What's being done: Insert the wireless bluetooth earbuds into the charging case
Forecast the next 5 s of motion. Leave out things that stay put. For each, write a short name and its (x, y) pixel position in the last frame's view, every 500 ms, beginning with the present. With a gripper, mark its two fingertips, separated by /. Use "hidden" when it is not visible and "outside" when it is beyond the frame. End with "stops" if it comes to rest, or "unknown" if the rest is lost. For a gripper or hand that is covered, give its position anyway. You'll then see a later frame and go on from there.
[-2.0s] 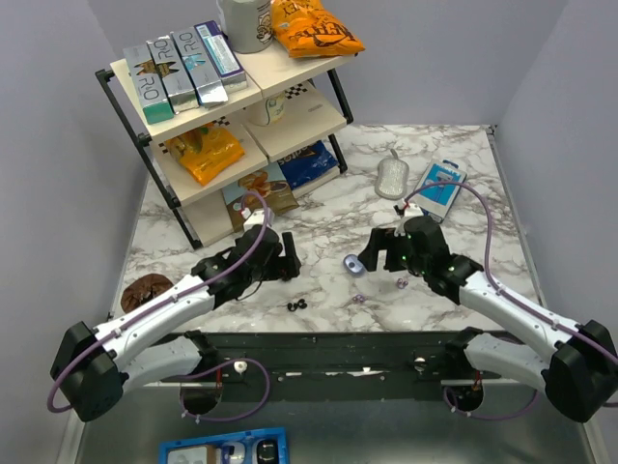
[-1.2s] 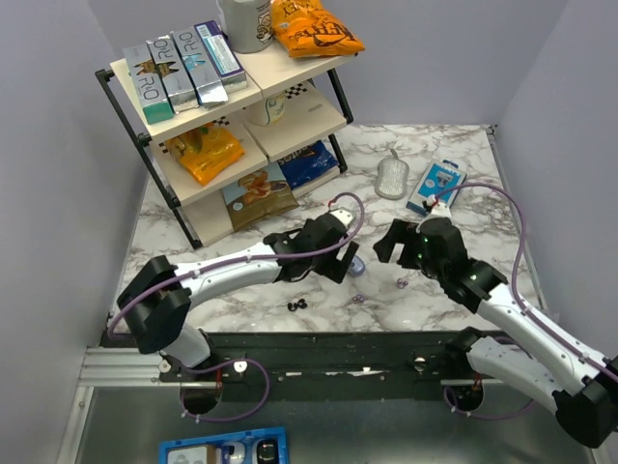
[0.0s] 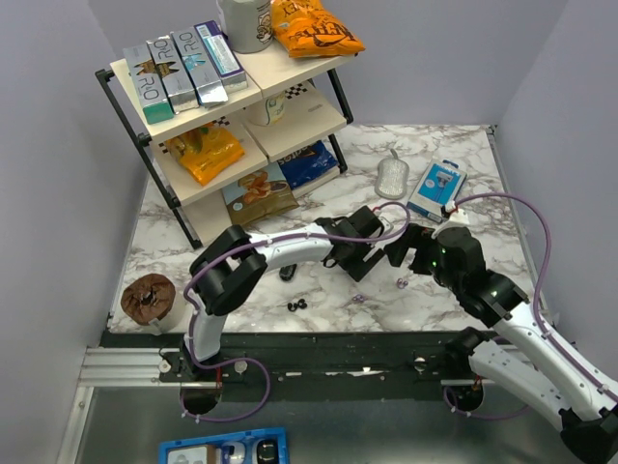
robot's left gripper: (341, 255)/(360, 275) (343, 260)/(360, 278) (346, 261)/(361, 276) (342, 264)/(357, 280) (339, 256)/(356, 271) (333, 264)/(348, 281) (339, 264)/(352, 286) (337, 266)/(350, 289) (336, 269)/(349, 292) stops
robot's right gripper: (387, 246)/(415, 251) (389, 248)/(417, 253) (390, 249)/(418, 254) (390, 248)/(418, 253) (393, 239)/(420, 245) (374, 252)/(401, 251) (356, 266)/(378, 258) (341, 275)/(362, 262) (338, 276)/(359, 264) (340, 271)/(361, 260) (341, 268)/(364, 258)

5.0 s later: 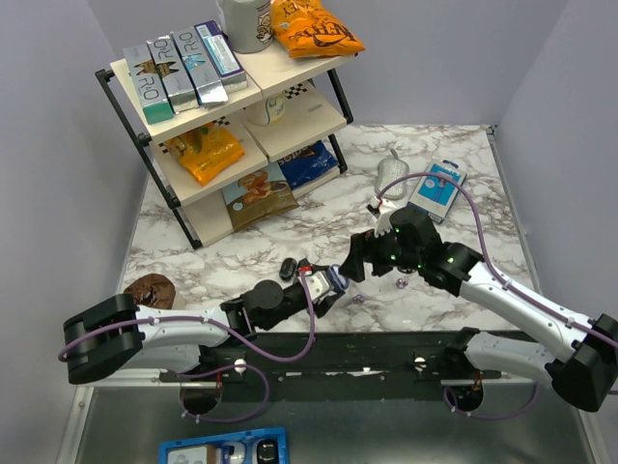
lavender charging case: (337, 279) (337, 277) (339, 275) (339, 273) (340, 272) (342, 271) (348, 269) (358, 265) (373, 251) (364, 260) (359, 261)
robot's left gripper: (332, 269)/(346, 291) (331, 268)/(345, 290) (331, 267)/(345, 289) (331, 264)/(346, 286) (331, 263)/(346, 285) (334, 259)/(350, 281) (338, 260)/(353, 283) (324, 260)/(346, 289) (329, 257)/(345, 287) (344, 264)/(351, 294) (350, 260)/(355, 289)
robot's right gripper: (341, 268)/(364, 258) (344, 266)/(368, 256) (345, 264)/(368, 254) (338, 264)/(353, 258) (339, 262)/(347, 259) (345, 261)/(345, 261) (351, 259)/(351, 259) (359, 251)/(359, 251) (380, 233)/(380, 233) (363, 244)/(363, 244) (362, 242)/(362, 242)

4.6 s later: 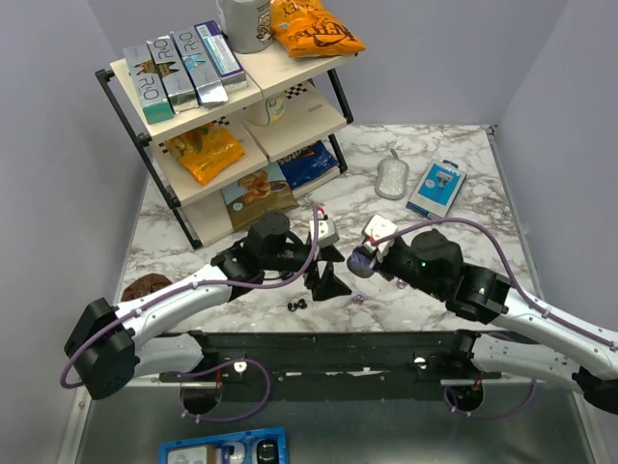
lavender charging case: (361, 263) (359, 261) (356, 259) (355, 258) (355, 258) (355, 258) (352, 258) (345, 262) (333, 272) (324, 281) (321, 285)
robot's left gripper: (346, 261)/(352, 291) (350, 261)/(356, 289) (354, 254)/(360, 280) (356, 259)/(361, 276) (359, 261)/(362, 273) (359, 263)/(361, 272) (357, 266)/(359, 275) (349, 266)/(353, 275) (339, 272)/(345, 283) (327, 281)/(333, 291) (321, 284)/(327, 294)
robot's right gripper: (361, 246)/(361, 246) (362, 240)/(362, 240) (358, 243)/(358, 243) (355, 245)/(355, 245) (354, 245)/(354, 245) (354, 245)/(354, 245) (352, 250)/(359, 242) (369, 236)/(393, 224) (379, 247)/(399, 248) (368, 286)/(381, 285) (357, 290)/(369, 288)

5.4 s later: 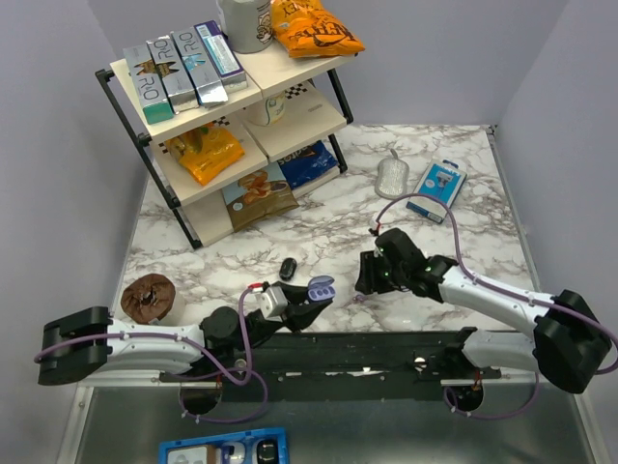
lavender charging case: (321, 289) (322, 297) (323, 304) (324, 300) stops
robot's left gripper: (327, 289)/(333, 299) (333, 298)/(337, 310) (332, 305)/(335, 318) (328, 297)/(332, 309) stops
robot's right gripper: (356, 287)/(369, 285) (359, 281)/(373, 279) (361, 280)/(375, 278) (386, 270)/(400, 272) (391, 280)/(403, 283) (366, 287)/(380, 287) (353, 291)/(365, 290) (355, 295)/(365, 294) (358, 298)/(365, 297) (360, 294)/(363, 293) (367, 278)/(369, 278)

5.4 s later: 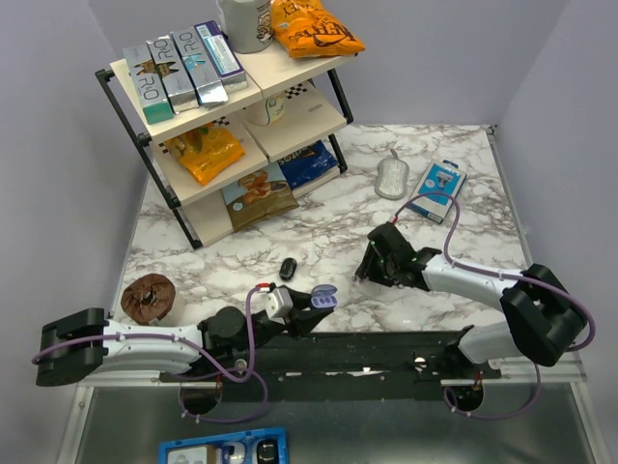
robot's right gripper: (357, 272)/(370, 277) (355, 250)/(361, 251) (357, 261)/(363, 260) (359, 274)/(366, 273) (356, 276)/(364, 274) (355, 280)/(362, 279) (351, 278)/(363, 277) (355, 274)/(364, 274) (356, 275)/(363, 275) stops

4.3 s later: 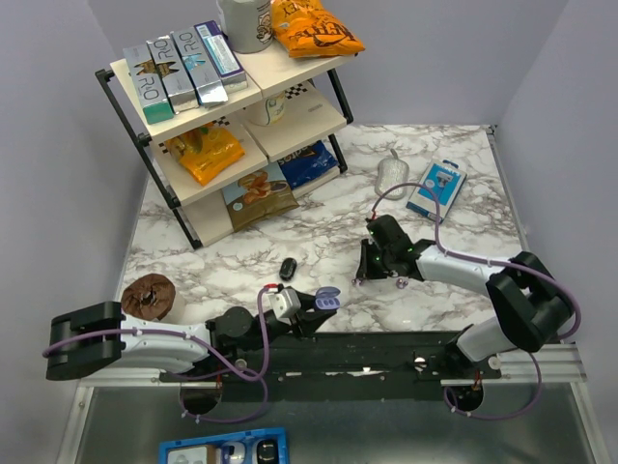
lavender charging case: (327, 299) (327, 299) (329, 297) (329, 296) (337, 297) (347, 288) (351, 281) (352, 278) stops
purple earbud: (357, 281) (356, 281) (367, 265) (376, 255) (384, 257) (384, 260) (378, 264) hidden hidden hidden hidden
robot's left gripper: (332, 300)/(337, 310) (332, 300)/(337, 310) (333, 299)/(338, 310) (335, 297)/(340, 306) (337, 302)/(341, 310) (355, 291)/(357, 301) (355, 282)/(356, 292) (359, 284)/(360, 293) stops
robot's right gripper: (357, 276)/(360, 276) (359, 278)/(359, 278) (370, 267)/(370, 267) (383, 249)/(383, 249) (394, 250)/(394, 250) (390, 253)/(390, 253) (384, 259)/(384, 259) (377, 262)/(377, 262) (372, 266)/(372, 266) (369, 271)/(369, 271) (369, 274)/(369, 274)

